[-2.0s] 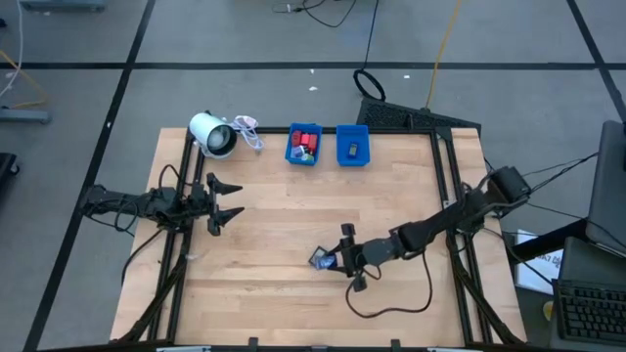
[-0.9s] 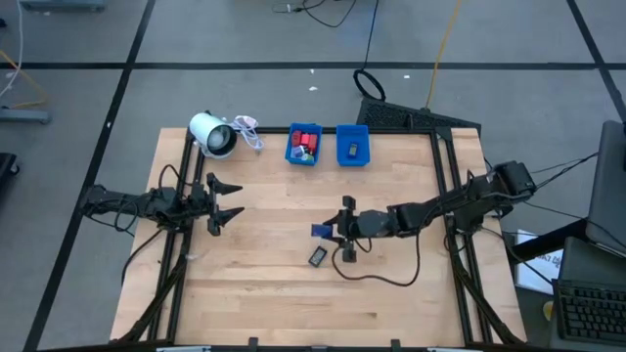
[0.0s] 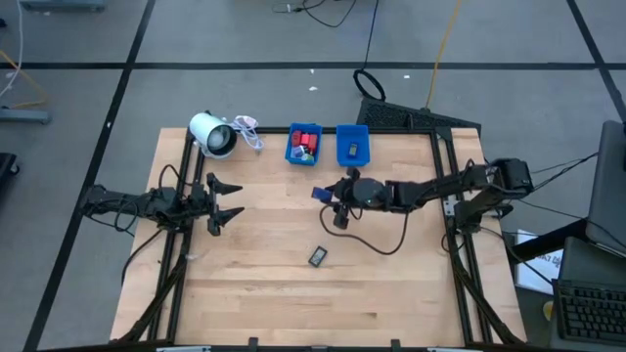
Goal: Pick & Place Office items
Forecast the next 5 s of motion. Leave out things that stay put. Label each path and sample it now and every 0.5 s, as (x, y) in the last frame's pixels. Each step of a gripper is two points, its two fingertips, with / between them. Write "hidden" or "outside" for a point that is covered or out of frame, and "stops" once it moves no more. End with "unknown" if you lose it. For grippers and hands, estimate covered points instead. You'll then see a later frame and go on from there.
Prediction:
small blue box: (322, 195) (325, 180) (329, 168) (334, 156) (338, 149) (342, 143) (349, 137) (353, 132) (357, 128) (355, 133) (353, 137)
robot's right gripper: (321, 200)/(324, 190) (324, 185)/(328, 176) (327, 171)/(332, 163) (331, 161)/(337, 154) (335, 153)/(341, 146) (338, 148)/(345, 141) (344, 140)/(350, 134) (349, 136)/(355, 131) (354, 130)/(361, 125) (350, 139)/(357, 134) (349, 142)/(356, 138)

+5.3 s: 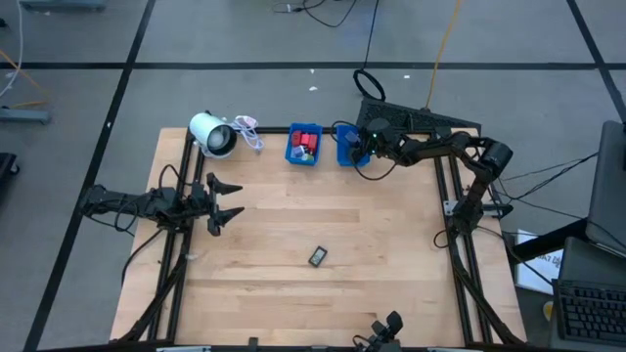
robot's right gripper: (349, 142)/(356, 138) (348, 143)/(356, 137) (335, 145)/(343, 137) (316, 166)/(322, 156) (307, 196)/(311, 184) (307, 232)/(307, 218) (314, 267)/(312, 252) (319, 279)/(315, 264) (319, 275)/(313, 257) (318, 263)/(313, 246) (319, 261)/(314, 246)

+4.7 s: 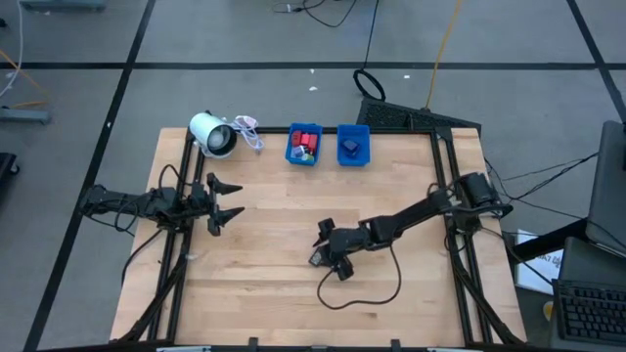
black eraser with label: (318, 256) (316, 256) (316, 256) (316, 257) (316, 257) (315, 257) (314, 252) (317, 244) (327, 234) (333, 220) (339, 207)
robot's right gripper: (319, 263)/(313, 247) (320, 261)/(315, 246) (319, 259)/(316, 248) (319, 258)/(316, 249) (319, 258)/(316, 249) (319, 258)/(316, 249) (316, 259)/(313, 250) (314, 250)/(311, 240) (327, 239)/(324, 229) (341, 232)/(339, 222) (339, 219)/(340, 210)

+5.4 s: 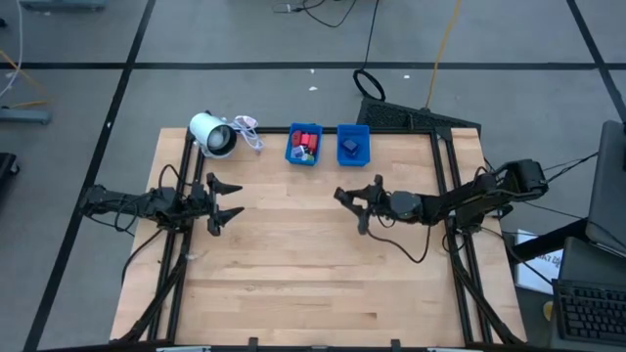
black eraser with label: (343, 197) (349, 188) (354, 180) (358, 167) (358, 154) (358, 146) (357, 147) (355, 148) (353, 150) (351, 153) (349, 156)
robot's right gripper: (341, 202)/(344, 194) (347, 188)/(353, 182) (350, 184)/(356, 178) (353, 170)/(359, 164) (355, 158)/(361, 154) (352, 143)/(359, 139) (353, 150)/(359, 146) (350, 151)/(357, 146) (349, 152)/(358, 145) (346, 148)/(356, 139) (346, 161)/(354, 149)

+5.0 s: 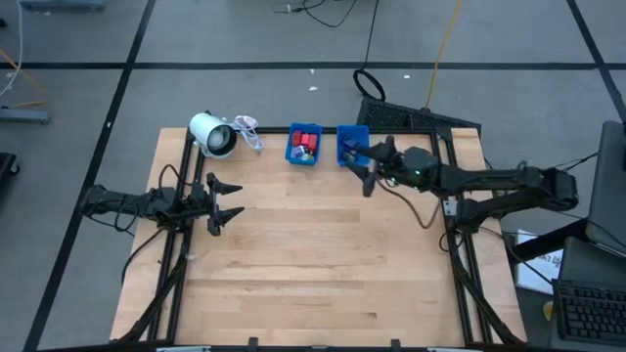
robot's right gripper: (346, 161)/(354, 149) (379, 181)/(384, 166) (391, 190)/(396, 177) (392, 205)/(391, 191) (390, 207)/(389, 193) (387, 211)/(388, 196) stops

